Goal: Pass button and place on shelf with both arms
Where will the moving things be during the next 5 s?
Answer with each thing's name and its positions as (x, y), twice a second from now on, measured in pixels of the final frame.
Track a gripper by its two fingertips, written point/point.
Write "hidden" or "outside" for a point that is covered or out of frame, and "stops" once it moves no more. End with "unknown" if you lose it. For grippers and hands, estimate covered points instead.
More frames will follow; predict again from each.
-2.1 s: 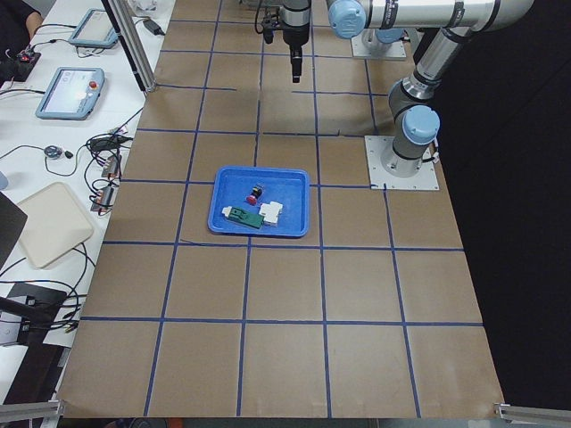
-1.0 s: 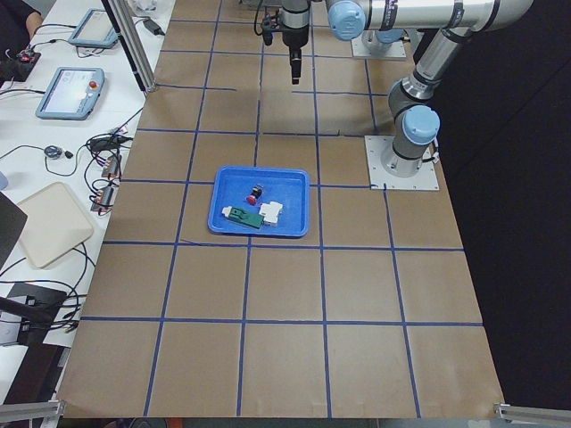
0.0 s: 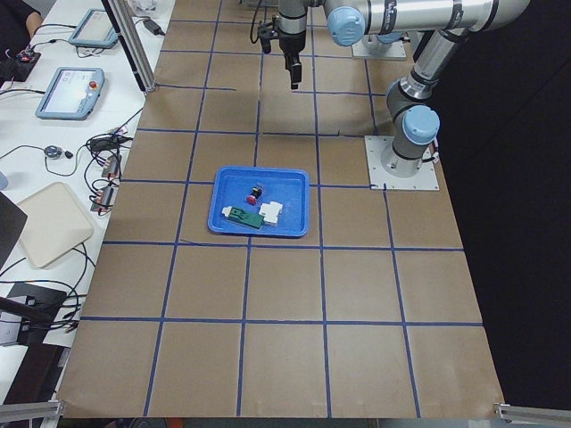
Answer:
robot's left gripper: (294, 89)/(289, 71) (291, 118)/(273, 101) (285, 161)/(261, 149) (267, 188)/(243, 179) (261, 197)/(237, 190) (256, 197)/(234, 190) (257, 202)/(235, 195) (258, 201)/(241, 196) (258, 200)/(247, 197) (256, 192)/(246, 189) (251, 142)/(241, 140)

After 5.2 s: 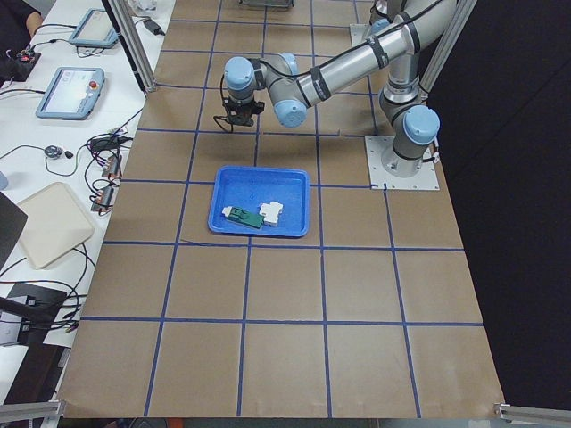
robot's left gripper: (251, 117)/(241, 115) (258, 72)/(248, 72) (264, 48)/(255, 49) (266, 27)/(256, 28) (268, 21)/(258, 22) (269, 15)/(259, 16) (269, 13)/(259, 15) stops
robot's right gripper: outside outside outside outside outside outside outside (281, 1)/outside outside outside outside

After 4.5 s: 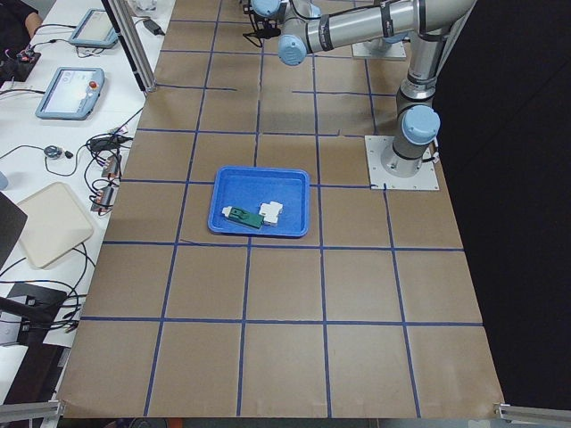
robot's left gripper: (269, 10)/(259, 11) (269, 9)/(259, 11) (273, 7)/(254, 11) (269, 12)/(246, 15) (254, 61)/(231, 51) (265, 94)/(250, 77) (282, 90)/(273, 72) (286, 92)/(283, 75) (289, 87)/(289, 69) stops

